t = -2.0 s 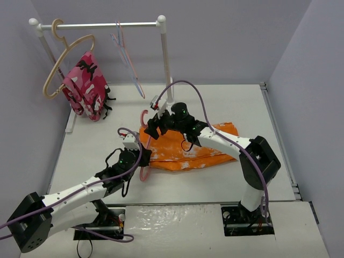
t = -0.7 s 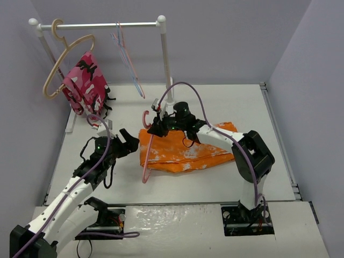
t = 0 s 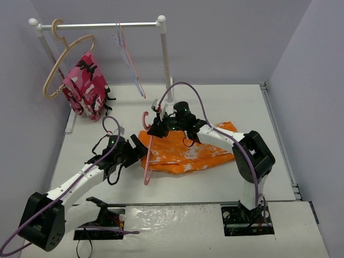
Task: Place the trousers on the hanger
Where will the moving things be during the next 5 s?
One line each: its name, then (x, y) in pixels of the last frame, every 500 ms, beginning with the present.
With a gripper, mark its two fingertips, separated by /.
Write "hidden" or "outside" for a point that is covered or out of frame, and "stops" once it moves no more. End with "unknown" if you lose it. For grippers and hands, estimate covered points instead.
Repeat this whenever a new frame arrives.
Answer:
orange tie-dye trousers: (186, 149) (186, 149) (177, 144) (169, 139) (165, 137) (161, 135) (157, 133) (155, 133) (153, 133) (157, 127) (174, 126)
thick pink plastic hanger: (149, 149) (149, 149) (152, 145) (156, 144) (159, 145) (161, 145) (163, 144) (168, 140) (173, 127) (171, 117) (172, 114)
robot's left gripper: (138, 159)/(150, 151) (147, 154)/(149, 153) (143, 127)/(144, 126) (141, 120)/(142, 120) (139, 117)/(140, 117) (132, 119)/(133, 118) (125, 121)/(126, 121) (121, 127)/(122, 127) (121, 144)/(122, 144) (138, 142)/(139, 142) (163, 143)/(168, 143)
robot's right gripper: (147, 133)/(148, 130) (146, 132)/(147, 129) (147, 126)/(148, 123) (151, 127)/(151, 124) (153, 131)/(153, 128) (157, 129)/(157, 125) (159, 126)/(160, 123) (165, 123)/(165, 120) (171, 107)/(172, 104) (168, 92)/(169, 89) (164, 91)/(165, 87)

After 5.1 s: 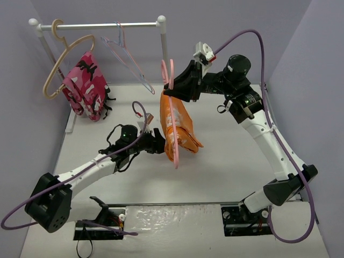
orange tie-dye trousers: (178, 126) (177, 130) (175, 133) (187, 135) (184, 133) (183, 133) (169, 139) (150, 150) (129, 161) (114, 138) (109, 101)
thick pink plastic hanger: (172, 114) (169, 115) (171, 116) (172, 115) (171, 112) (170, 111) (156, 119) (137, 130) (108, 143) (99, 122) (97, 85)
robot's left gripper: (165, 144)/(172, 145) (153, 138)/(167, 139) (115, 114)/(137, 121) (149, 113)/(167, 125) (160, 119)/(174, 129) (166, 122)/(168, 123) (153, 128)/(155, 130) (131, 139)/(133, 140) (105, 151)/(107, 152) (97, 125)/(99, 124) (96, 82)/(98, 82)
robot's right gripper: (163, 92)/(163, 88) (163, 93)/(164, 89) (169, 97)/(171, 94) (169, 98)/(172, 95) (170, 97)/(173, 94) (171, 96)/(173, 93) (164, 100)/(180, 85) (175, 99)/(195, 82) (188, 98)/(209, 86) (194, 106)/(215, 94) (202, 112)/(224, 100)

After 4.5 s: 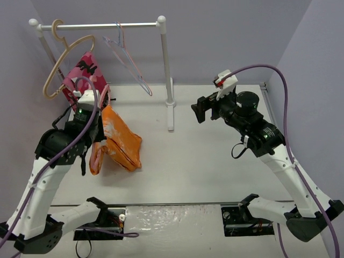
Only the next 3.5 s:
orange tie-dye trousers: (114, 140) (110, 104) (108, 80) (112, 83) (114, 84) stops
thick pink plastic hanger: (99, 125) (97, 88) (97, 63) (101, 63) stops
robot's left gripper: (97, 129)/(100, 129) (98, 88)/(100, 88) (98, 64)/(100, 64) (104, 68)/(106, 68) (95, 71)/(109, 70) (64, 116)/(91, 113) (64, 154)/(90, 149) (66, 160)/(91, 153)
robot's right gripper: (192, 105)/(213, 93) (202, 111)/(224, 99) (202, 113)/(224, 102) (202, 114)/(224, 103) (206, 116)/(228, 106) (223, 119)/(249, 112) (238, 130)/(264, 127) (236, 133)/(261, 131)

